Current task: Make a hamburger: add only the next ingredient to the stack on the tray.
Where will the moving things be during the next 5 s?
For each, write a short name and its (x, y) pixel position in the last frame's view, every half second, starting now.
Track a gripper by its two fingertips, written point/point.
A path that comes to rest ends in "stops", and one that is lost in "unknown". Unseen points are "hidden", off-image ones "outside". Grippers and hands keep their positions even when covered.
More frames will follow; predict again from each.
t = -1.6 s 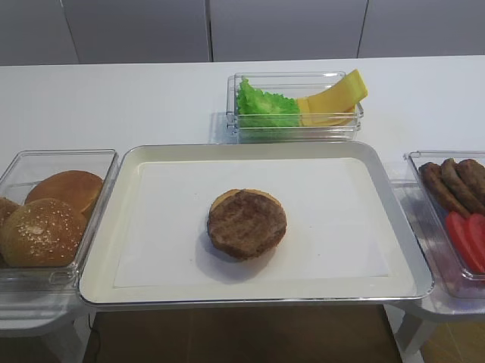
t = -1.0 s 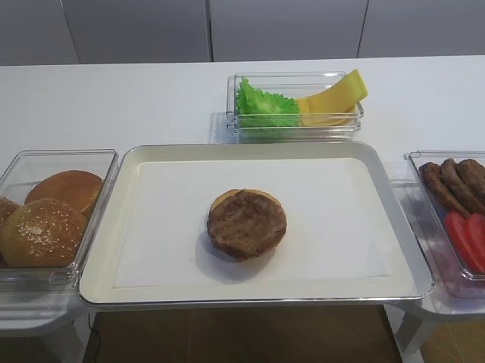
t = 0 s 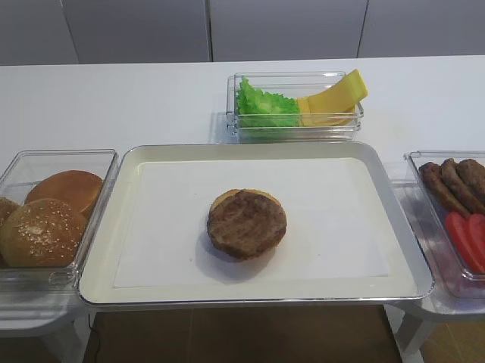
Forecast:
yellow cheese slice: (337, 98) (337, 98) (337, 98) (337, 98) (337, 98) (337, 98) (338, 98) (338, 98) (349, 81) (361, 63) (375, 54)
robot's right gripper: outside outside outside (402, 67)/(433, 75) (352, 76)/(377, 83) (348, 92)/(369, 97) (355, 97)/(359, 98) (357, 93)/(359, 93) (358, 88)/(360, 88) (374, 42)/(376, 42) (392, 31)/(395, 32)

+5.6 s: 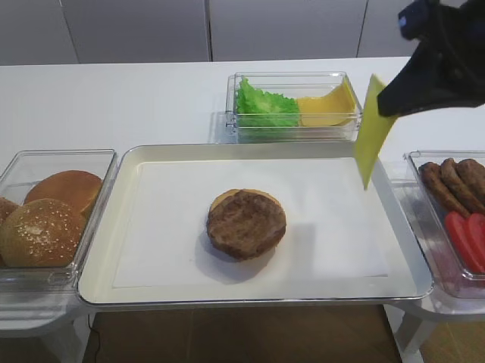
yellow cheese slice: (374, 131) (276, 168) (207, 200) (215, 220) (226, 223) (235, 220) (241, 219) (243, 219) stops
robot's right gripper: (383, 109)/(386, 110) (283, 147)/(285, 147) (208, 177)/(211, 178) (227, 204)/(229, 204) (251, 207)/(254, 207) (266, 205)/(269, 205) (272, 205)/(274, 205) (268, 208)/(282, 206) (264, 198)/(304, 193) (350, 177)/(394, 171) (461, 147)/outside

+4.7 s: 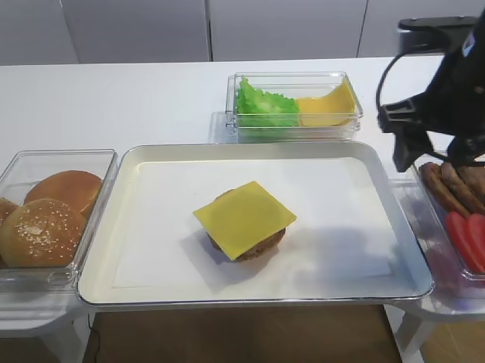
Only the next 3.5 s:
robot's right gripper: (401, 165)/(449, 159) outside outside outside stops

